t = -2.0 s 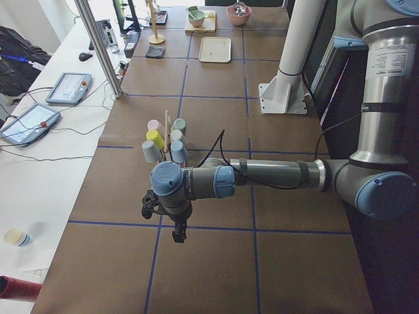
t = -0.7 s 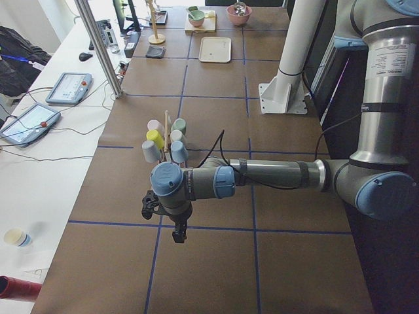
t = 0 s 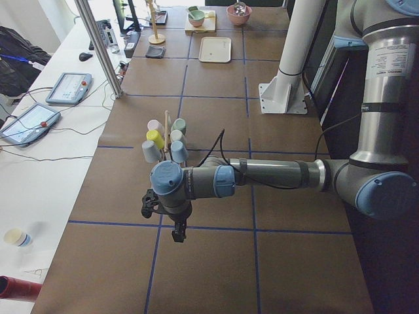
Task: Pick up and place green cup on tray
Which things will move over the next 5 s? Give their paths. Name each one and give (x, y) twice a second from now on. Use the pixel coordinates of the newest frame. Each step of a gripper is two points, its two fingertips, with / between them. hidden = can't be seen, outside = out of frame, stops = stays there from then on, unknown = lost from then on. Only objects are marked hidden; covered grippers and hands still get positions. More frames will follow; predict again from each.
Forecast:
robot's left gripper: (183, 236)/(188, 212) (182, 234)/(187, 210) (182, 232)/(187, 208) (182, 231)/(188, 207) (182, 231)/(188, 207) (182, 231)/(188, 207) (182, 231)/(187, 207) (181, 230)/(187, 206) (180, 230)/(186, 206) stops
robot's right gripper: (206, 4)/outside (205, 8)/(205, 3) (208, 15)/(209, 11) (211, 27)/(213, 22) (215, 36)/(216, 30) (217, 40)/(218, 34) (218, 40)/(219, 35) (219, 41)/(219, 35) (219, 41)/(219, 38) stops

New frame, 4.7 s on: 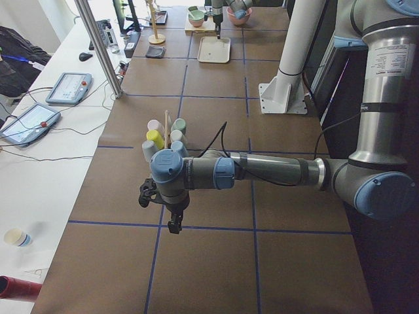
cream tray: (214, 50) (207, 47) (199, 44) (198, 51) (204, 69) (210, 83) (214, 92) (213, 92) (212, 92) (210, 92) (208, 93)
robot's right gripper: (218, 39)/(219, 39) (215, 36)/(215, 36) (208, 30)/(208, 30) (203, 39)/(204, 39) (209, 57)/(209, 57) (218, 73)/(218, 73) (219, 77)/(219, 77) (219, 78)/(219, 77) (216, 77)/(217, 77) stops

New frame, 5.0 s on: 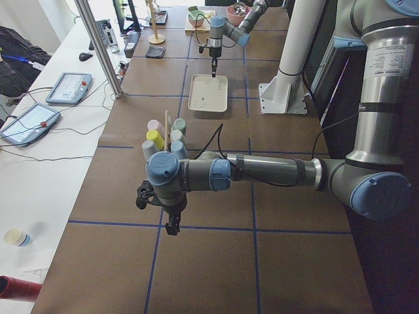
robot's left gripper: (177, 230)/(183, 206) (176, 230)/(182, 206) (168, 223)/(176, 199) (152, 192)/(164, 172) (167, 152)/(181, 137) (172, 122)/(189, 116) (171, 104)/(189, 109) (179, 96)/(196, 108) (178, 96)/(193, 108) (182, 107)/(195, 117) (182, 114)/(194, 124)
robot's right gripper: (213, 77)/(213, 77) (213, 78)/(213, 76) (211, 75)/(211, 71) (205, 63)/(207, 58) (200, 50)/(201, 43) (197, 41)/(198, 34) (197, 34)/(197, 27) (199, 27)/(198, 20) (199, 20)/(198, 14) stops

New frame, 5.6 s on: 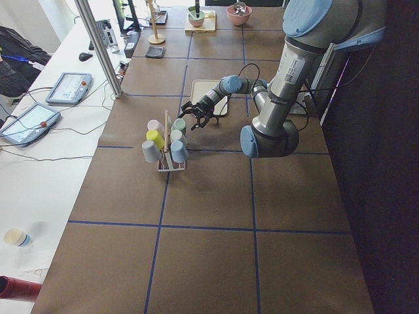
green cup: (179, 127) (179, 127) (179, 127) (178, 127) (176, 126) (176, 124) (176, 122) (176, 119) (177, 117) (181, 110) (186, 101)
robot's left gripper: (179, 120)/(191, 130) (175, 121)/(186, 131) (172, 124)/(184, 135) (172, 125)/(182, 135) (170, 125)/(179, 134) (170, 125)/(178, 133) (170, 122)/(179, 129) (171, 119)/(179, 127) (171, 114)/(180, 122) (172, 108)/(181, 116) (174, 90)/(184, 101)

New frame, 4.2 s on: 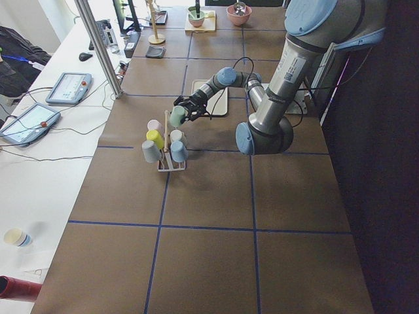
green cup: (177, 116) (183, 106) (188, 97) (194, 89) (201, 86) (207, 83) (211, 83) (213, 85) (211, 86) (209, 86) (207, 87)
robot's left gripper: (172, 113)/(181, 121) (172, 102)/(182, 111) (177, 88)/(187, 99) (188, 89)/(197, 95) (199, 86)/(207, 86) (203, 84)/(211, 81) (207, 90)/(215, 85) (209, 88)/(216, 83) (206, 88)/(213, 82) (204, 89)/(211, 83) (202, 90)/(209, 85)

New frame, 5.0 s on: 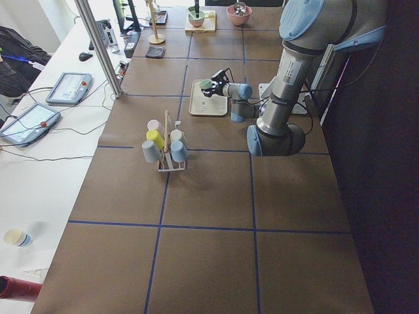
robot's left gripper: (202, 90)/(209, 85) (201, 91)/(208, 85) (200, 91)/(208, 85) (200, 92)/(208, 85) (199, 92)/(208, 84) (197, 89)/(207, 81) (195, 76)/(205, 69) (183, 73)/(194, 65) (163, 81)/(175, 73) (140, 110)/(154, 96) (146, 167)/(160, 150)

